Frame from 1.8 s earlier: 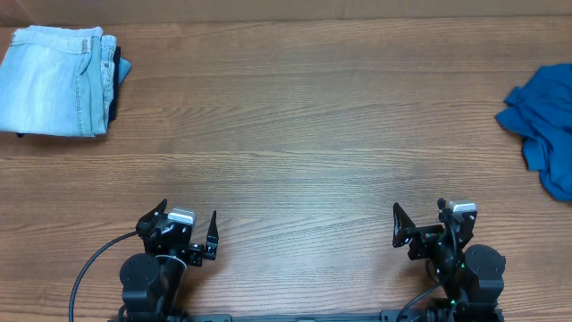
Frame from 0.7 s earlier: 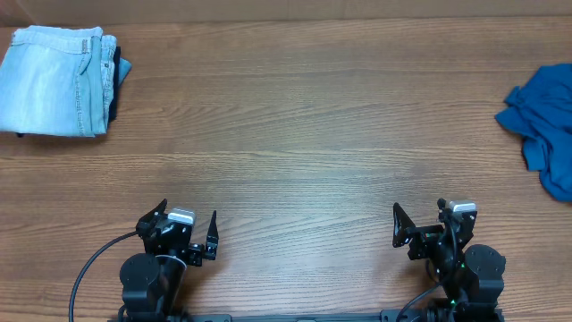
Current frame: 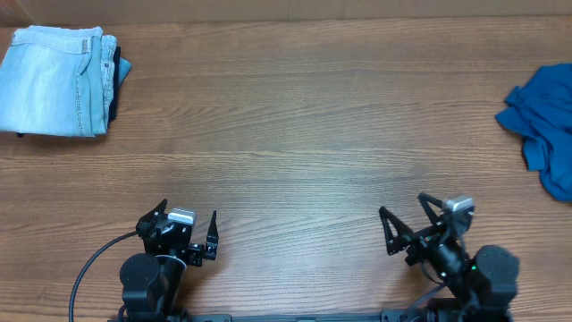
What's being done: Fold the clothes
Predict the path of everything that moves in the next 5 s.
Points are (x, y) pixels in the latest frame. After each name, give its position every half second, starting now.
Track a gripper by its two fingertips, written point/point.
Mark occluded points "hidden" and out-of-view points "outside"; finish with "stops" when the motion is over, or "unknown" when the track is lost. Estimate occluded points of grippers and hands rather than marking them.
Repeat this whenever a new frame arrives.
dark blue shirt: (547, 127) (547, 127) (547, 127) (547, 127) (547, 127) (547, 127) (547, 127) (543, 119) (525, 109) (435, 127) (384, 152)
robot's right gripper: (382, 208)/(419, 195) (408, 110)/(454, 114) (507, 85)/(538, 118) outside outside outside outside outside (520, 58)/(520, 58) (398, 66)/(398, 66) (406, 100)/(406, 100)

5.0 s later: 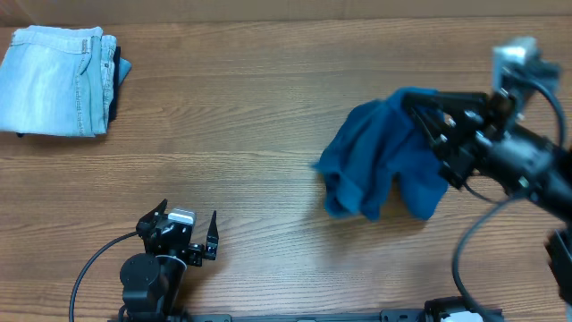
dark blue shirt: (384, 152) (362, 183) (355, 183) (346, 181) (346, 126) (371, 84) (411, 72) (407, 82) (384, 94) (361, 107) (342, 120)
robot's right gripper: (406, 100)/(406, 100) (386, 73)/(386, 73) (375, 77)/(375, 77) (342, 90)/(342, 90) outside outside outside outside outside (264, 54)/(271, 53) (247, 93)/(272, 85)

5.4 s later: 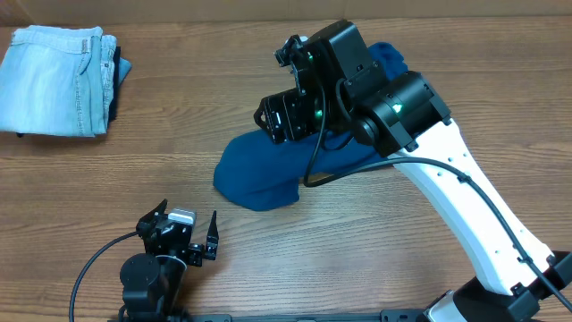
dark blue shirt: (333, 132) (333, 132) (333, 132) (333, 132) (333, 132) (333, 132) (333, 132) (332, 132) (332, 132) (336, 130) (355, 122)
robot's left gripper: (166, 203)/(213, 212) (171, 198)/(218, 209) (198, 203)/(236, 213) (172, 144)/(216, 141) (211, 116)/(250, 107) (245, 135)/(291, 141) (248, 132)/(292, 137) (253, 132)/(297, 138) stops
robot's right gripper: (258, 120)/(294, 107) (285, 95)/(324, 87) (299, 85)/(339, 80) (300, 85)/(345, 83) (404, 71)/(442, 94) (369, 100)/(393, 112) (361, 112)/(388, 124) (414, 114)/(444, 136) (407, 134)/(417, 141) (432, 109)/(432, 109) (463, 48)/(463, 48)

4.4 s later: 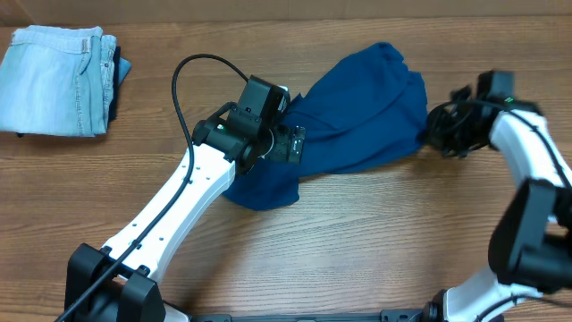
dark blue shirt: (332, 131) (351, 124) (371, 116) (367, 122) (367, 124) (368, 122) (370, 121) (371, 119) (371, 109) (376, 110) (376, 110)
robot's right gripper: (419, 135)/(419, 135) (464, 48)/(464, 48) (448, 21)/(448, 21) (428, 52)/(460, 64) (392, 110)/(419, 124) (351, 148)/(377, 160) (349, 159)/(367, 169) (341, 131)/(341, 131) (335, 75)/(335, 75) (332, 90)/(349, 102) (348, 135)/(365, 142)

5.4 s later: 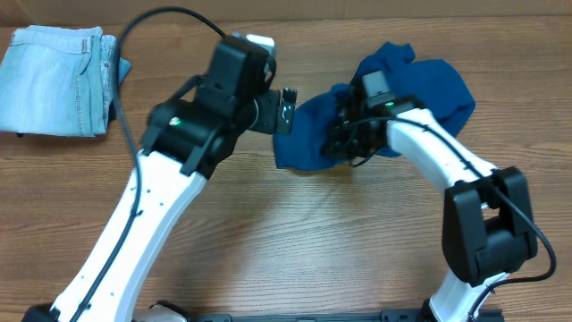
dark blue shirt: (376, 110) (375, 111) (374, 113) (373, 114) (370, 115) (369, 115) (366, 115) stops
robot's left gripper: (230, 87)/(284, 96) (224, 91)/(278, 100) (221, 101)/(275, 110) (233, 140)/(279, 151) (252, 152)/(291, 167) (272, 150)/(307, 172) (285, 160)/(315, 184) (290, 148)/(313, 164) (287, 150)/(299, 159) (298, 122)/(305, 127) (282, 89)/(294, 95)
robot's right gripper: (318, 154)/(318, 154) (245, 143)/(253, 140) (287, 120)/(306, 124) (308, 142)/(328, 149) (324, 141)/(344, 151) (361, 109)/(379, 125) (371, 113)/(388, 131) (371, 115)/(387, 132) (371, 116)/(387, 132) (371, 116)/(387, 132) (407, 112)/(422, 131)

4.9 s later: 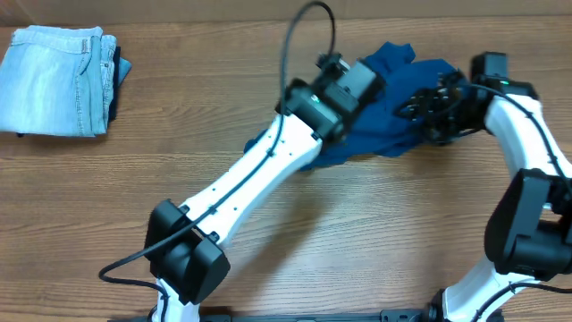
dark blue shirt: (363, 112) (362, 113) (361, 114) (361, 114) (363, 110) (355, 108) (343, 105) (335, 106) (325, 109) (311, 113) (313, 110)
robot's left gripper: (285, 92)/(294, 98) (298, 126)/(323, 138) (306, 151)/(328, 161) (301, 155)/(307, 158) (303, 102)/(304, 102) (263, 81)/(263, 81) (252, 41)/(252, 41) (241, 42)/(241, 42) (228, 33)/(228, 33) (226, 32)/(226, 32) (223, 34)/(223, 34)
robot's right gripper: (395, 113)/(411, 130) (408, 113)/(424, 132) (408, 115)/(424, 135) (407, 115)/(424, 135) (407, 115)/(424, 135) (416, 115)/(433, 135) (376, 110)/(396, 125) (395, 88)/(420, 103) (372, 121)/(393, 139) (314, 147)/(336, 152) (381, 116)/(408, 129)

